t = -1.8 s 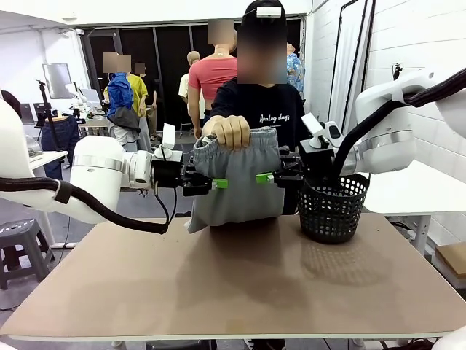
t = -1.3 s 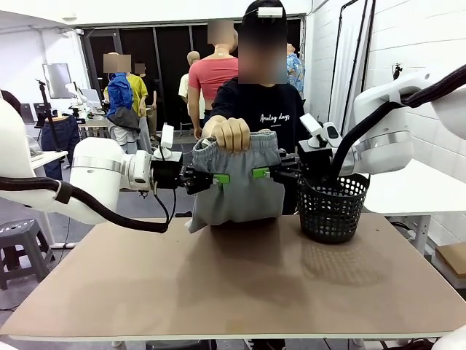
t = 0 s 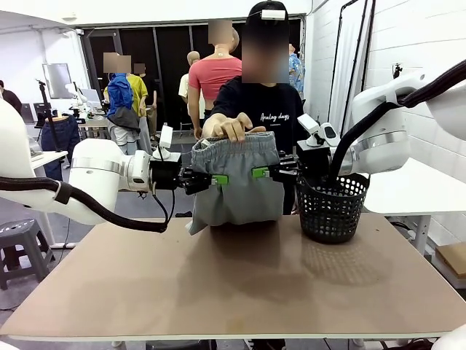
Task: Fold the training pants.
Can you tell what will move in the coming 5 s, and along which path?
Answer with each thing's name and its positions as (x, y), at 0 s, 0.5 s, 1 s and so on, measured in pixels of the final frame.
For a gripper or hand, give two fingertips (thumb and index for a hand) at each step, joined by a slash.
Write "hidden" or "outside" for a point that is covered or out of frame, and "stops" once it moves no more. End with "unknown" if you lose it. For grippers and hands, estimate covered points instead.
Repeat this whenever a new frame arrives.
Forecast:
hand on the left: (265, 129)/(250, 128) (241, 124)/(231, 117) outside outside outside outside outside outside outside outside outside

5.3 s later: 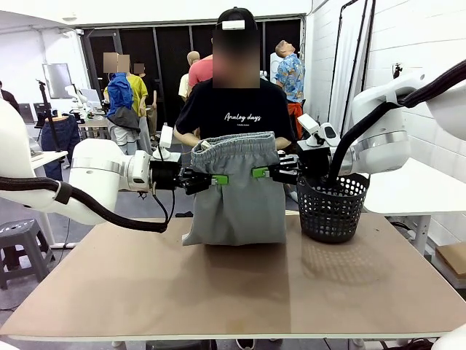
gray training pants: (237, 191) (236, 194) (236, 197) (236, 197) (236, 196) (236, 195) (236, 195) (236, 202) (236, 204) stops
hand on the left: outside (218, 136)/(222, 141) outside outside (222, 135)/(225, 140) (221, 133)/(223, 135) (210, 128)/(214, 134) (200, 131)/(203, 139) (202, 133)/(199, 140) (214, 131)/(214, 135) (250, 136)/(252, 135)
hand on the right: outside outside outside (274, 147)/(272, 154) (277, 141)/(275, 147) (276, 134)/(274, 139) (273, 128)/(270, 132) (272, 129)/(270, 134) (264, 135)/(262, 144) (258, 144)/(254, 157) (258, 144)/(254, 156)

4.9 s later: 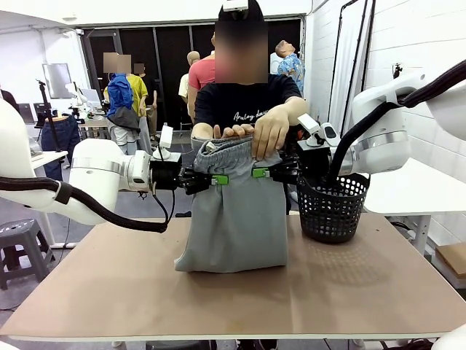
hand on the left: (251, 133)/(253, 131) (246, 145)/(247, 155) stops
hand on the right: (258, 144)/(254, 157) (258, 141)/(254, 151) (278, 153)/(277, 163) (291, 161)/(291, 171) outside outside outside outside (289, 207)/(292, 214) stops
robot's left gripper: (228, 179)/(228, 178) (228, 179)/(228, 178) (228, 179)/(228, 178) (228, 179)/(228, 178) (228, 179)/(228, 178) (228, 179)/(228, 178) (228, 179)/(228, 179) (227, 184)/(228, 174) (222, 187)/(225, 170) (221, 188)/(224, 169) (215, 189)/(216, 171)
robot's right gripper: (251, 172)/(252, 173) (252, 172)/(252, 173) (252, 172)/(252, 173) (251, 172)/(252, 173) (251, 172)/(252, 173) (251, 172)/(252, 173) (252, 172)/(252, 173) (251, 169)/(255, 176) (254, 165)/(261, 180) (255, 164)/(262, 180) (262, 169)/(268, 184)

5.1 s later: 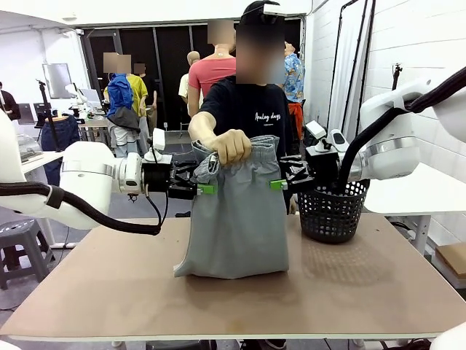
robot's left gripper: (214, 189)/(214, 171) (211, 187)/(209, 169) (206, 184)/(201, 167) (204, 186)/(199, 169) (207, 195)/(204, 177) (208, 197)/(206, 180) (216, 195)/(216, 178) (222, 198)/(224, 181) (229, 198)/(231, 182) (235, 187)/(236, 175) (236, 189)/(236, 185)
robot's right gripper: (263, 170)/(269, 185) (270, 165)/(272, 180) (271, 163)/(271, 178) (269, 164)/(270, 179) (266, 175)/(269, 189) (265, 182)/(269, 195) (259, 182)/(264, 195) (250, 178)/(256, 191) (245, 177)/(251, 190) (245, 179)/(248, 188) (244, 183)/(245, 186)

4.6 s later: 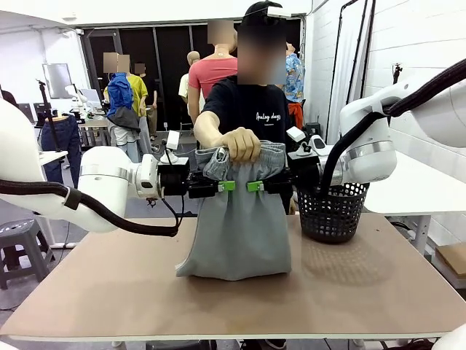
hand on the left: (256, 150)/(254, 160) (254, 153)/(252, 163) (260, 149)/(255, 162) (269, 140)/(258, 157) (275, 124)/(266, 140) (282, 128)/(280, 140) outside outside outside outside outside
robot's left gripper: (235, 186)/(236, 175) (236, 189)/(236, 186) stops

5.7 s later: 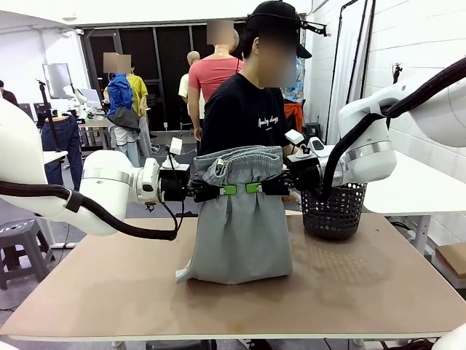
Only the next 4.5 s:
gray training pants: (240, 217) (239, 213) (237, 201) (235, 179) (234, 165) (232, 170) (234, 191) (236, 212) (236, 226) (236, 230)
black perforated plastic basket: (333, 203) (338, 183) (347, 167) (361, 161) (369, 164) stops
hand on the left: (299, 190)/(306, 201) (317, 172)/(329, 179) (334, 153)/(350, 158) (352, 144)/(371, 147) (365, 146)/(384, 152) (366, 147)/(384, 156) outside outside outside outside
robot's left gripper: (236, 189)/(236, 188) (236, 189)/(236, 188) (233, 160)/(232, 159) (229, 126)/(229, 125) (230, 115)/(230, 114) (229, 122)/(229, 121) (231, 151)/(231, 150) (231, 180)/(231, 179) (231, 207)/(231, 207) (231, 208)/(231, 208)
robot's right gripper: (245, 187)/(246, 189) (244, 186)/(245, 188) (242, 160)/(242, 162) (239, 127)/(239, 128) (239, 116)/(239, 118) (238, 125)/(238, 127) (240, 155)/(240, 156) (243, 182)/(244, 182) (245, 211)/(245, 211) (243, 208)/(244, 208)

